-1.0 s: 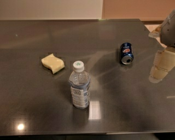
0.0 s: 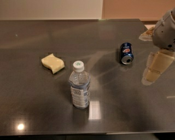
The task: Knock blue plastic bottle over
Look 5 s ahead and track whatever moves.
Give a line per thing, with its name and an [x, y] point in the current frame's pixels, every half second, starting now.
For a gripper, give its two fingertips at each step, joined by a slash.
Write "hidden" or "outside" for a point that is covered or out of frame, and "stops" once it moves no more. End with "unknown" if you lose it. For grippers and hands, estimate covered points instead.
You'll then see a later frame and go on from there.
clear plastic bottle with blue label: [80, 87] [80, 87] [80, 87] [80, 87] [80, 87] [80, 87] [80, 88] [81, 88] [84, 85] [94, 74] [102, 71]
robot gripper: [139, 38]/[145, 83] [126, 43]/[133, 89] [112, 49]/[121, 96] [101, 51]/[110, 99] [93, 51]/[102, 100] [80, 60]/[92, 110] [74, 66]/[84, 108] [71, 73]/[77, 100] [74, 72]/[77, 93] [83, 62]/[86, 81] [91, 60]/[95, 79]

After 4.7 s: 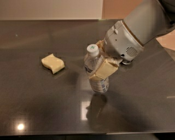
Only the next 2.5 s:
clear plastic bottle with blue label: [97, 71] [105, 72] [114, 72] [119, 75] [117, 79] [115, 84]
robot gripper: [86, 59]/[89, 78] [93, 61]/[98, 79] [101, 64]/[106, 80] [105, 66]/[112, 84] [105, 67]/[114, 91] [104, 68]/[117, 98]

